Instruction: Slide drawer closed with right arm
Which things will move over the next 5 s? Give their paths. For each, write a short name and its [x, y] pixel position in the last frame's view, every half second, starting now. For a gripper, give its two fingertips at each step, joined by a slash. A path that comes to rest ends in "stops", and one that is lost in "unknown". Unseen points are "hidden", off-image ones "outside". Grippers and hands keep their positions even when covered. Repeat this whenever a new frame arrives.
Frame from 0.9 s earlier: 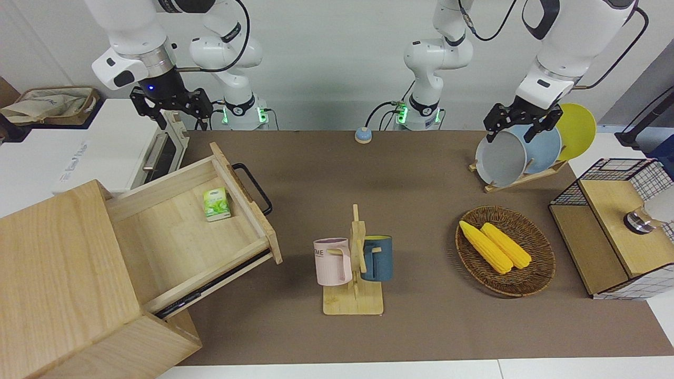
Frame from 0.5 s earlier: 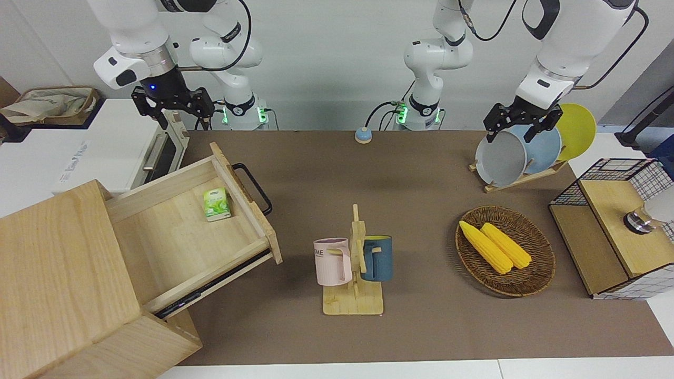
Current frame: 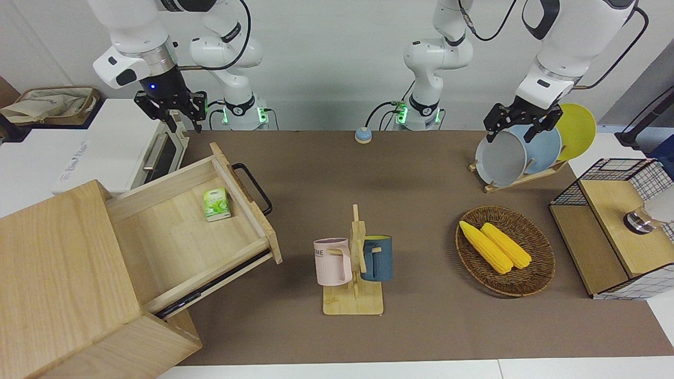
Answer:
wooden drawer with black handle: [187, 232] [187, 232] [187, 232] [187, 232] [187, 232] [187, 232] [187, 232] [187, 232] [187, 232] [186, 233] [168, 242]
small green box: [216, 204] [216, 204] [216, 204] [216, 204] [216, 204] [216, 204] [216, 204] [216, 204] [216, 204] [215, 205] [197, 214]
robot's right gripper: [175, 129]/[198, 130] [188, 130]/[188, 130] [191, 117]/[191, 117] [232, 111]/[232, 111] [268, 110]/[268, 110] [289, 136]/[289, 136] [299, 158]/[299, 158] [298, 177]/[298, 177] [284, 189]/[284, 189] [269, 197]/[269, 198] [254, 206]/[254, 206]

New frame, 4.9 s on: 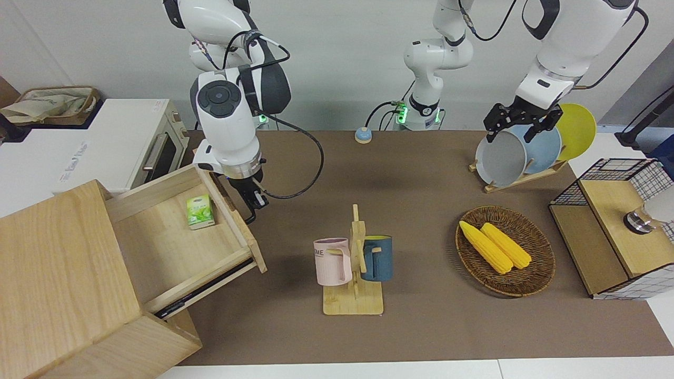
wooden drawer with black handle: [172, 240] [148, 253] [126, 265] [103, 277] [87, 286] [82, 288] stops
small green box: [200, 213] [174, 224] [151, 236] [128, 247] hidden hidden hidden hidden hidden hidden hidden
robot's right gripper: [256, 204]/[257, 204] [231, 213]/[231, 213] [207, 220]/[207, 220] [188, 225]/[188, 226] [163, 226]/[164, 226] [168, 227]/[168, 227] [213, 223]/[213, 223] [236, 185]/[236, 186] [222, 143]/[223, 143] [201, 130]/[202, 130] [181, 129]/[196, 129]

